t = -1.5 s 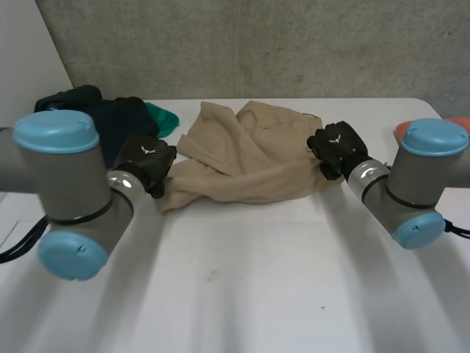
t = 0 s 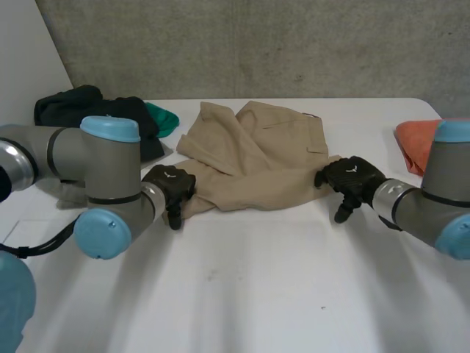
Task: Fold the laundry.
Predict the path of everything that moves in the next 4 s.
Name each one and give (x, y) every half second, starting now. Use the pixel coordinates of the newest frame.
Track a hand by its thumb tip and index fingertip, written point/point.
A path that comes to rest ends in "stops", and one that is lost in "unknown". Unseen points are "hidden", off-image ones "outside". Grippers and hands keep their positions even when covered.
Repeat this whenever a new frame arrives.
khaki shorts: (250, 162) (246, 135) (243, 108) (243, 103) (250, 132) (256, 160) (255, 205) (254, 227) (256, 227)
left black robot hand: (175, 226)/(192, 193) outside outside outside outside (175, 218)/(187, 197) (158, 245)/(184, 209) (167, 219)/(195, 177) (184, 201)/(199, 183)
right black robot hand: (339, 219)/(318, 185) outside outside outside outside (332, 203)/(324, 193) (358, 235)/(345, 224) (365, 248)/(350, 236) (360, 242)/(345, 229)

